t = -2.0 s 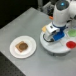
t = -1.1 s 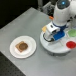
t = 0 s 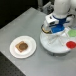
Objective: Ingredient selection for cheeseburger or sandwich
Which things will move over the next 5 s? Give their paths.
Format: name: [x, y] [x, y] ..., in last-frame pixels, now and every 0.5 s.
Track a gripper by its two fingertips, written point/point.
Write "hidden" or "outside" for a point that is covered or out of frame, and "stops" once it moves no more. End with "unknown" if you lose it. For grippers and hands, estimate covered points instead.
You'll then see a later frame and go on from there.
gripper: [52, 32]/[62, 30] [46, 25]/[57, 27] [40, 19]/[49, 21] [37, 18]/[43, 18] [38, 21]/[42, 18] [39, 24]/[41, 20] [41, 26]/[43, 21] [43, 27]/[45, 23] [44, 28]/[45, 23] [45, 28]/[46, 23] [46, 29]/[47, 24]

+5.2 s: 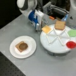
yellow cheese slice: [47, 29] [47, 29] [47, 29] [47, 29] [46, 29] [44, 27] [38, 26] [33, 28] [27, 32] [21, 37] [19, 39]
gripper: [46, 29]/[47, 24] [46, 29]/[47, 24] [45, 28]/[46, 25] [45, 27]/[45, 27] [45, 27]/[45, 26] [42, 24]/[42, 24] [37, 23]/[37, 22] [32, 25]/[32, 24] [25, 30]/[25, 30] [20, 34]/[20, 34] [18, 36]/[18, 36]

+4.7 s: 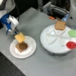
yellow cheese slice: [20, 38] [19, 40] [19, 43] [20, 43] [21, 44] [21, 44] [21, 44] [22, 45] stops
gripper: [19, 35]/[19, 35] [18, 37]/[18, 37] [18, 39]/[18, 39] [19, 41]/[19, 41] [20, 41]/[20, 41] [20, 41]/[20, 41] [20, 41]/[20, 41] [20, 41]/[21, 41] [18, 41]/[22, 41] [18, 39]/[22, 39] [22, 37]/[26, 38]

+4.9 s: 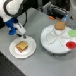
gripper: [21, 37]/[25, 38] [26, 34]/[31, 37] [33, 31]/[39, 34] [40, 29]/[48, 33] [48, 28]/[56, 32] [52, 30]/[60, 34] [55, 32]/[63, 37] [55, 33]/[64, 38] [55, 33]/[63, 38] [54, 33]/[63, 38] [54, 34]/[62, 39]

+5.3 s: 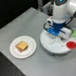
brown bread slice: hidden hidden hidden hidden hidden hidden hidden [50, 26] [50, 27] [46, 29] [45, 29]
red tomato slice: [71, 45] [71, 45] [72, 44] [73, 40] [74, 38] [74, 37] [74, 36] [74, 36] [74, 36] [72, 33] [71, 31]
gripper: [54, 34]/[62, 39] [53, 35]/[62, 39] [53, 35]/[62, 39] [51, 36]/[61, 38] [51, 36]/[62, 37] [51, 36]/[62, 37] [51, 37]/[62, 37] [52, 37]/[62, 37] [52, 38]/[62, 37] [51, 38]/[61, 36] [51, 38]/[61, 36]

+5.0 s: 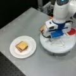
gripper: [51, 38]/[61, 36] [51, 37]/[61, 35] [51, 37]/[61, 35] [51, 37]/[61, 35] [51, 36]/[61, 34] [53, 35]/[63, 33] [54, 33]/[64, 31] [52, 27]/[63, 29] [47, 23]/[56, 27] [41, 21]/[49, 25] [38, 21]/[45, 24]

